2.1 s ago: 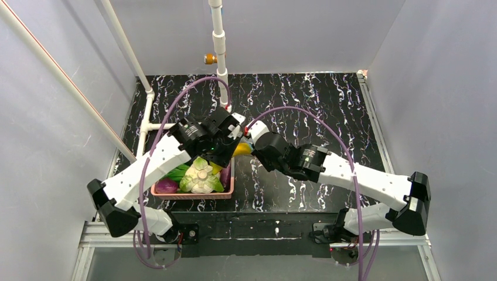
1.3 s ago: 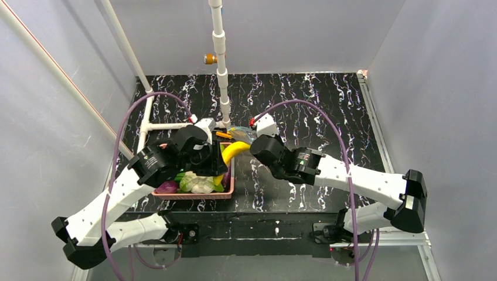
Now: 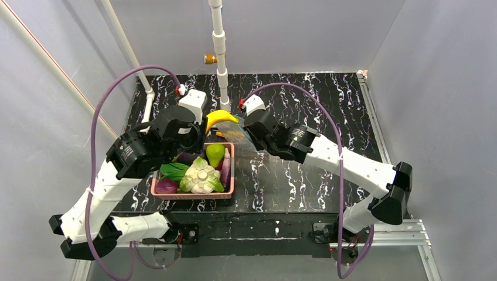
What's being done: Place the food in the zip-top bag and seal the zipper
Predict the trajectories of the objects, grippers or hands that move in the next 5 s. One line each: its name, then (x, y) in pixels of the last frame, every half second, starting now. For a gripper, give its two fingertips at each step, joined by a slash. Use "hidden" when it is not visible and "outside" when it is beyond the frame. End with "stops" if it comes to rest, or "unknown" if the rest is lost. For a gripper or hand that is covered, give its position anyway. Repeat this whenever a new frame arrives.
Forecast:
yellow banana: (217, 120) (228, 127) (236, 137) (241, 142) (238, 145) (234, 152) (238, 157) (253, 167) (267, 161) (269, 165) (264, 171)
clear zip-top bag with blue zipper: (245, 137) (250, 142) (256, 150) (258, 153) (258, 153) (262, 146) (260, 149) (255, 160) (263, 146) (268, 147) (268, 154)
robot's left gripper: (198, 133)/(205, 136) (202, 122)/(208, 128) (212, 126)/(216, 132) (219, 148)/(224, 153) (222, 154)/(228, 158) (225, 160)/(232, 161) (229, 158)/(239, 159) (225, 151)/(240, 154) (215, 147)/(231, 151) (246, 146)/(260, 147) (262, 147)/(262, 147)
robot's right gripper: (257, 135)/(257, 135) (249, 139)/(249, 139) (251, 141)/(251, 141) (252, 143)/(252, 143) (247, 146)/(247, 146) (244, 154)/(244, 154) (244, 158)/(244, 158) (252, 153)/(252, 153) (271, 139)/(271, 139) (269, 147)/(269, 147) (280, 147)/(280, 147)

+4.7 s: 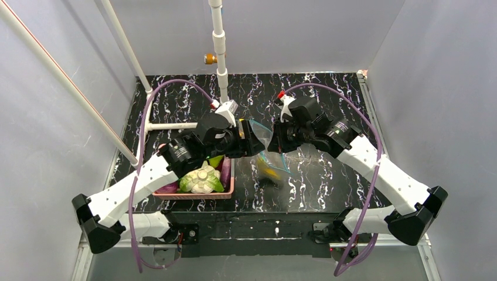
yellow banana: (267, 170) (261, 172) (290, 159) (294, 164) (276, 168) (273, 161) (271, 156) stops
clear zip-top bag with blue zipper: (268, 153) (268, 155) (289, 149) (292, 152) (280, 156) (277, 153) (275, 148) stops
robot's left gripper: (249, 146)/(262, 146) (267, 144)/(267, 144) (275, 150)/(275, 150) (275, 156)/(275, 156) (269, 150)/(269, 150) (255, 150)/(273, 149) (212, 152)/(234, 152) (180, 167)/(206, 166) (167, 177)/(191, 168) (157, 194)/(175, 176) (158, 194)/(172, 176)
robot's right gripper: (269, 148)/(269, 148) (285, 145)/(285, 145) (291, 143)/(291, 143) (290, 149)/(290, 149) (285, 144)/(285, 144) (281, 150)/(281, 150) (281, 142)/(281, 142) stops

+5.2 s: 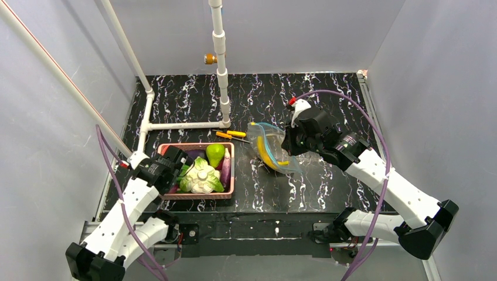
yellow banana: (267, 155) (267, 155) (267, 156) (267, 156) (267, 156) (267, 156) (267, 156) (267, 156) (264, 156) (258, 157) (254, 162)
clear zip-top bag with blue zipper: (273, 148) (273, 148) (273, 150) (273, 150) (273, 150) (273, 150) (273, 150) (273, 150) (270, 148) (263, 147) (261, 150)
red onion: (166, 186) (166, 186) (166, 186) (166, 186) (166, 186) (166, 186) (167, 183) (170, 172) (200, 149) (243, 140) (257, 145)
robot's left gripper: (158, 193)/(172, 176) (159, 193)/(170, 180) (158, 192)/(168, 180) (160, 180)/(168, 172) (159, 187)/(172, 173) (163, 189)/(170, 180) (162, 184)/(169, 175) (165, 171)/(173, 163) (199, 143)/(207, 139) (243, 139)/(249, 139) (242, 147)/(250, 145)
robot's right gripper: (283, 145)/(283, 145) (283, 145)/(283, 145) (282, 145)/(282, 145) (282, 146)/(282, 146) (282, 146)/(282, 146) (282, 146)/(282, 146) (282, 146)/(282, 146) (282, 146)/(282, 146) (277, 142)/(277, 142) (266, 143)/(266, 143) (265, 145)/(265, 145)

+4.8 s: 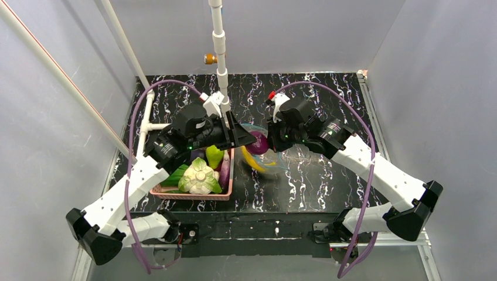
red onion: (257, 143) (258, 149) (259, 155) (265, 159) (267, 161) stops
robot's left gripper: (247, 139)/(253, 138) (242, 150)/(250, 148) (243, 148)/(258, 145) (218, 147)/(232, 148) (186, 163)/(209, 161) (182, 169)/(207, 166) (174, 168)/(197, 160) (188, 162)/(210, 159) (201, 148)/(222, 152) (206, 149)/(225, 153) (210, 151)/(222, 153)

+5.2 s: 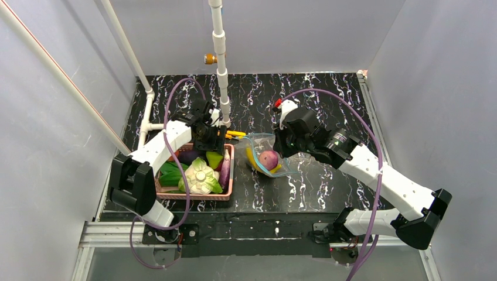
red onion: (269, 160) (268, 160) (265, 159) (262, 160) (262, 160) (262, 158) (259, 156) (261, 155) (264, 155) (266, 155) (270, 156)
green pear: (214, 156) (212, 146) (225, 144) (248, 149) (260, 151) (270, 165) (265, 167) (269, 166) (272, 166) (275, 165) (278, 167)
robot's left gripper: (210, 151)/(222, 153) (203, 132)/(217, 134) (217, 144)/(225, 143) (248, 148)/(254, 146) (246, 148)/(255, 145) (240, 151)/(256, 147) (236, 145)/(251, 144) (197, 164)/(214, 161) (207, 165)/(229, 164) (215, 159)/(229, 160) (219, 155)/(230, 155)
robot's right gripper: (274, 147)/(274, 147) (274, 147)/(274, 147) (269, 145)/(269, 145) (266, 145)/(266, 145) (264, 145)/(264, 145) (263, 145)/(263, 145) (268, 145)/(268, 145) (271, 147)/(271, 147) (272, 146)/(272, 146) (275, 146)/(275, 146) (279, 148)/(279, 148)

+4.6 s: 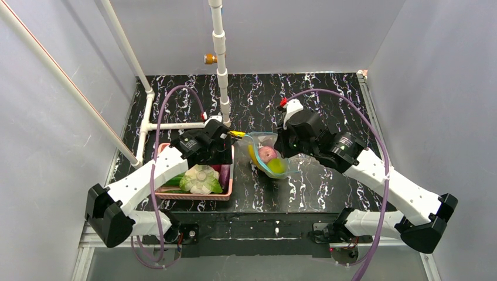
yellow banana: (257, 161) (261, 163) (262, 163) (261, 162) (256, 161) (252, 162) (250, 164) (250, 165) (252, 166) (263, 165) (269, 163)
green pear: (276, 165) (279, 167) (281, 167) (280, 166) (276, 166) (271, 166) (266, 169) (264, 172) (263, 174) (276, 169) (284, 165)
slender purple eggplant: (224, 170) (225, 171) (222, 170) (218, 168) (216, 164) (223, 151) (243, 140) (255, 142) (254, 152) (262, 158) (269, 157)
robot's left gripper: (216, 159)/(229, 159) (219, 155)/(230, 155) (228, 155)/(233, 155) (224, 156)/(225, 156) (220, 149)/(221, 149) (212, 139)/(213, 139) (217, 124)/(218, 124) (247, 123)/(248, 124) (254, 132)/(254, 134) (246, 128)/(257, 144) (226, 125)/(244, 136)
robot's right gripper: (275, 146)/(275, 146) (279, 148)/(279, 148) (280, 148)/(280, 148) (279, 148)/(279, 148) (275, 147)/(275, 147) (272, 146)/(272, 146) (265, 143)/(265, 143) (262, 148)/(262, 148) (263, 147)/(263, 147) (265, 146)/(265, 146) (283, 140)/(283, 140)

